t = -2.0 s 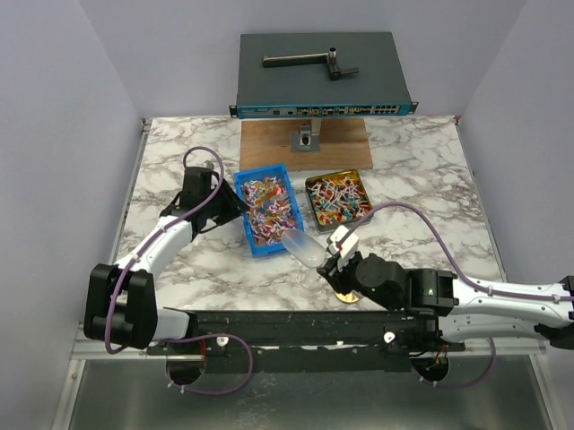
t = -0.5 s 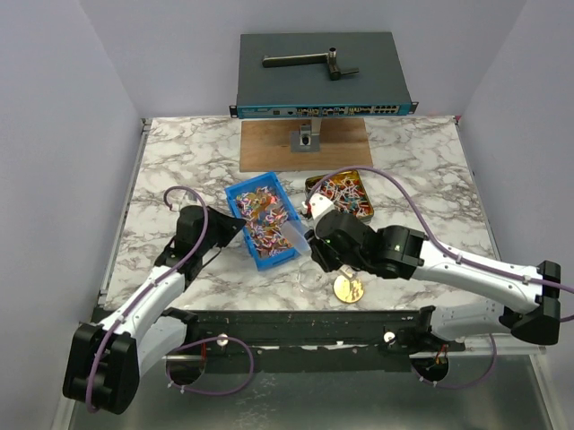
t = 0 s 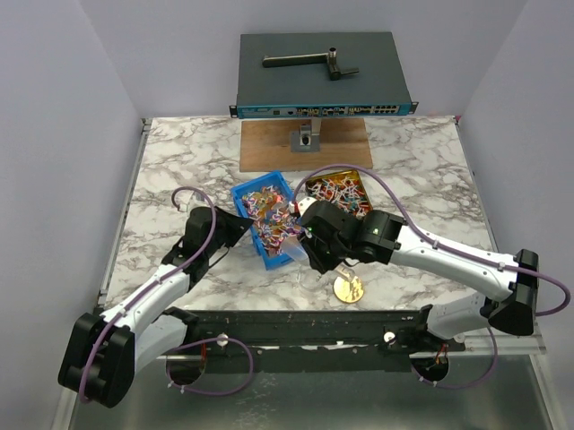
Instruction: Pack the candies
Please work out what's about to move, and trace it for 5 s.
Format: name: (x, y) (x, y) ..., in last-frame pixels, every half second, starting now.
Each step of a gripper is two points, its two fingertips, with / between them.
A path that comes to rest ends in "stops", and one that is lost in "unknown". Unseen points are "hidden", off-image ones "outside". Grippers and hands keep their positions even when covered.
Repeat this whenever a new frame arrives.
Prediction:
clear plastic scoop: (309, 255) (303, 254) (296, 249) (290, 242) (286, 232) (283, 225) (283, 223) (285, 223) (291, 226) (297, 228) (301, 230)
robot's left gripper: (251, 221)/(252, 220) (251, 221)/(252, 220) (253, 222)/(254, 220) (254, 222)/(255, 221) (253, 222)/(255, 221) (248, 218)/(249, 216) (249, 216)/(251, 215) (249, 219)/(253, 216) (245, 222)/(254, 215) (242, 221)/(256, 212) (234, 218)/(251, 211)
robot's right gripper: (313, 264)/(319, 259) (308, 262)/(314, 257) (300, 261)/(306, 256) (292, 254)/(298, 250) (285, 243)/(291, 240) (277, 234)/(283, 231) (277, 232)/(283, 230) (285, 230)/(291, 227) (294, 232)/(299, 229) (303, 238)/(309, 234) (304, 242)/(310, 238)

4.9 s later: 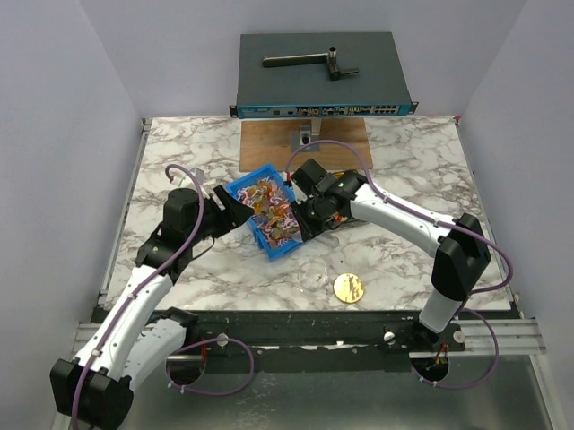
clear plastic scoop: (300, 229) (304, 234) (305, 236) (306, 237) (311, 251) (321, 270) (331, 279) (337, 287) (334, 290) (330, 288) (328, 283)
robot's left gripper: (236, 217)/(252, 209) (230, 223)/(248, 219) (226, 227)/(246, 226) (223, 228)/(243, 229) (222, 228)/(242, 229) (222, 228)/(242, 229) (222, 228)/(243, 229) (222, 229)/(243, 229) (223, 230)/(243, 231) (226, 231)/(246, 233) (227, 232)/(248, 235)
robot's right gripper: (305, 240)/(310, 236) (304, 248)/(309, 244) (302, 245)/(306, 240) (304, 240)/(308, 234) (312, 258)/(317, 252) (325, 278)/(331, 273) (335, 288)/(341, 283) (337, 297)/(344, 292) stops

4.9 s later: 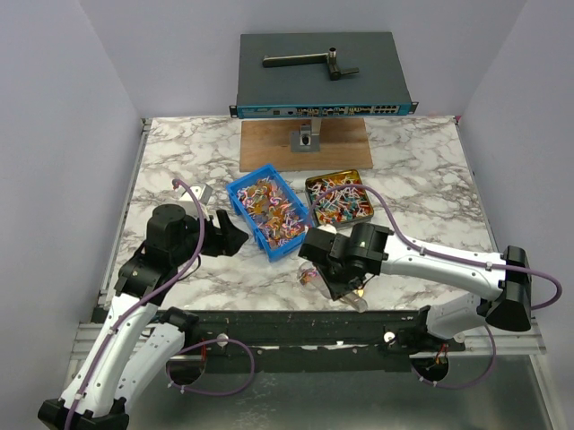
clear plastic scoop: (328, 284) (328, 280) (318, 263) (307, 243) (296, 235) (289, 230) (286, 227) (283, 226) (296, 228) (304, 235) (307, 244)
robot's right gripper: (336, 296)/(343, 292) (337, 293)/(344, 289) (320, 268)/(327, 264) (309, 250)/(316, 246) (298, 247)/(304, 243) (293, 242)/(299, 239) (282, 234)/(288, 231) (282, 233)/(288, 230) (296, 235)/(302, 232) (304, 243)/(310, 239) (303, 252)/(309, 248)

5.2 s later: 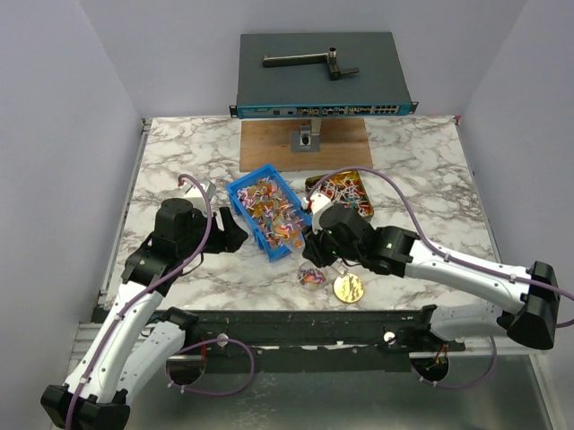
clear plastic scoop: (308, 247) (310, 261) (327, 279) (340, 291) (339, 292) (332, 288) (334, 277) (344, 240) (352, 224) (359, 216) (366, 210)
robot's left gripper: (226, 233)/(247, 234) (226, 233)/(247, 234) (225, 233)/(246, 234) (225, 233)/(246, 234) (224, 232)/(246, 234) (224, 232)/(245, 234) (224, 232)/(245, 234) (224, 232)/(245, 234) (225, 232)/(246, 234) (240, 230)/(260, 230) (282, 215)/(301, 214)
robot's right gripper: (305, 253)/(311, 248) (315, 273)/(321, 268) (331, 289)/(337, 285) (343, 300)/(349, 296) (338, 302)/(344, 297) (336, 300)/(343, 295) (338, 280)/(345, 276) (344, 242)/(352, 240) (352, 223)/(359, 222) (355, 218)/(362, 217) (360, 215)/(368, 214)

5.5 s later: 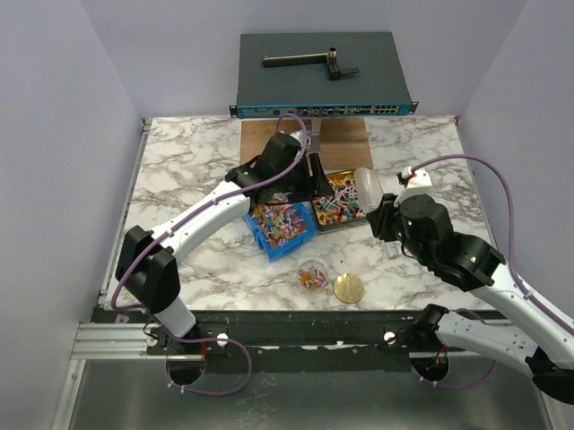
blue candy bin: (270, 212) (270, 212) (270, 212) (266, 213) (252, 215) (246, 214) stops
gold lollipop tin: (339, 200) (339, 200) (339, 200) (339, 200) (339, 200) (339, 200) (339, 200) (339, 200) (339, 200) (335, 209) (331, 215)
clear plastic scoop: (374, 204) (376, 208) (374, 211) (372, 213) (370, 214) (370, 214) (370, 214) (369, 214) (367, 216) (362, 214) (356, 214)
robot's left gripper: (317, 197)/(334, 192) (322, 198)/(338, 193) (316, 204)/(331, 200) (306, 204)/(318, 200) (285, 206)/(296, 203) (287, 208)/(301, 206) (301, 215)/(316, 214) (306, 214)/(321, 213) (310, 216)/(319, 215) (311, 218)/(314, 218) (299, 225)/(302, 225)
robot's right gripper: (370, 213)/(378, 213) (372, 218)/(380, 218) (372, 220)/(379, 219) (369, 223)/(376, 222) (368, 223)/(375, 222) (368, 224)/(375, 223) (368, 224)/(375, 223) (368, 224)/(375, 223) (366, 225)/(374, 224) (362, 227)/(369, 225) (357, 223)/(364, 220)

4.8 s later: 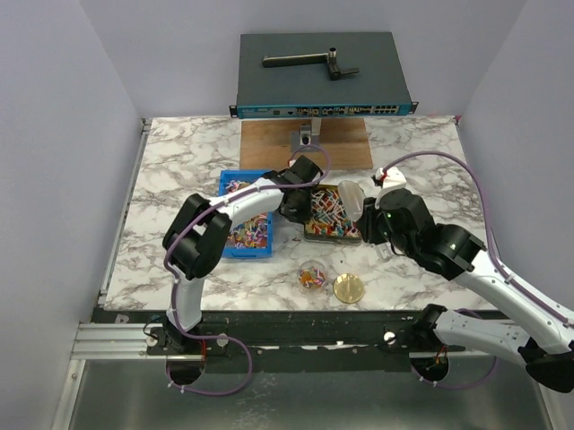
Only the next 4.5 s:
gold lollipop tin: (333, 213) (329, 216) (326, 219) (326, 219) (326, 219) (326, 219) (326, 219) (322, 219) stops
clear plastic scoop: (360, 213) (352, 214) (343, 215) (341, 218) (338, 220) (333, 222) (328, 225) (322, 228) stops
robot's left gripper: (305, 222)/(307, 222) (290, 231)/(299, 231) (285, 219)/(301, 219) (269, 225)/(287, 228) (256, 239)/(273, 248) (251, 250)/(268, 261) (248, 247)/(265, 259) (245, 245)/(263, 256) stops
robot's right gripper: (359, 222)/(366, 220) (357, 226)/(363, 222) (360, 230)/(365, 224) (362, 232)/(367, 225) (362, 230)/(366, 223) (359, 232)/(362, 225) (347, 234)/(349, 227) (327, 235)/(330, 229) stops

